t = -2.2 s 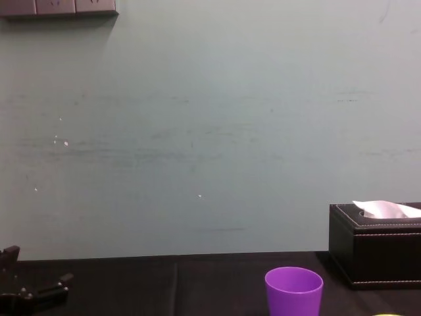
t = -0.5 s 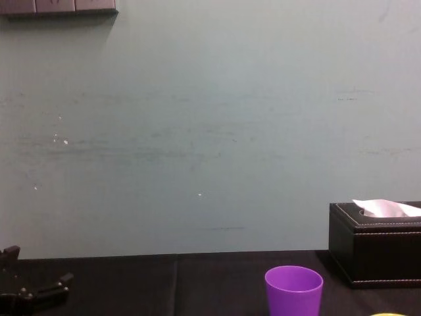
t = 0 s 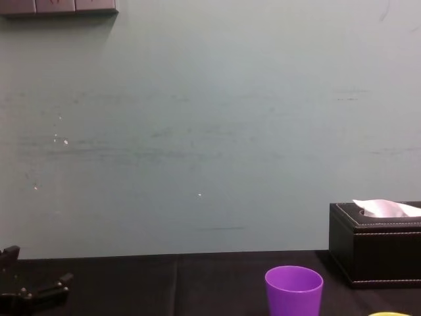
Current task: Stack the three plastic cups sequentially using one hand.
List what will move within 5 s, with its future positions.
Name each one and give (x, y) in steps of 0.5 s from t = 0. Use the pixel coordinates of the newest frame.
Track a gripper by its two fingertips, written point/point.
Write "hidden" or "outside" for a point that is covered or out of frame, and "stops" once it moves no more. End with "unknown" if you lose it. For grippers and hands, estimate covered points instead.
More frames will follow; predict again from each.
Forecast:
yellow plastic cup: (390, 315) (389, 315) (389, 315) (390, 315) (395, 294) (371, 272) (339, 252) (307, 232) (296, 238) (293, 244) (291, 249)
right gripper: outside outside outside outside (378, 282)/(404, 263) (350, 266)/(376, 248) (315, 244)/(341, 229) (280, 223)/(307, 209) (270, 231)/(296, 216) (267, 236)/(293, 222) (266, 242)/(291, 227)

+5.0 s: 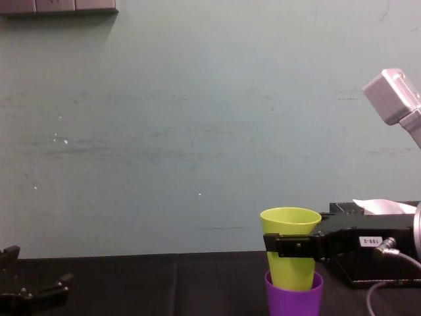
yellow plastic cup: (291, 249) (291, 248) (293, 297) stops
right gripper: (266, 242)/(291, 227) (266, 241)/(291, 226) (262, 244)/(301, 221) (275, 243)/(312, 219) (299, 250)/(331, 223) (334, 301)/(356, 261) (339, 315)/(360, 302) outside outside outside outside

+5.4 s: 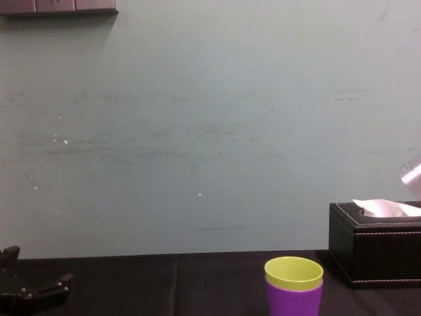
blue plastic cup: hidden hidden hidden hidden (294, 315) (299, 270) (296, 238) (290, 211) (287, 221) (291, 229) (295, 236)
right gripper: outside outside outside outside (273, 315)/(292, 315) (278, 275)/(296, 256) (274, 241)/(294, 221) (268, 212)/(290, 196) (266, 221)/(288, 205) (269, 229)/(292, 214) (273, 237)/(295, 221)

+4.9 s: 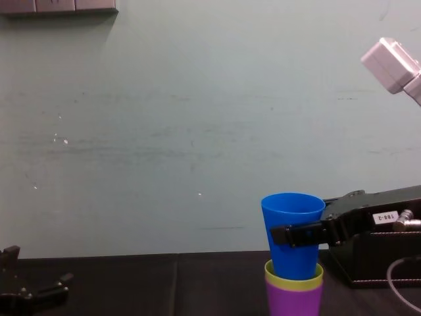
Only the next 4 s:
blue plastic cup: (294, 236) (297, 239) (297, 238) (294, 289) stops
right gripper: (272, 236)/(295, 221) (275, 240)/(298, 223) (274, 240)/(299, 222) (272, 241)/(304, 215) (272, 238)/(305, 212) (326, 198)/(362, 176) (372, 217)/(411, 194) (383, 239)/(420, 215) (381, 236)/(420, 213)

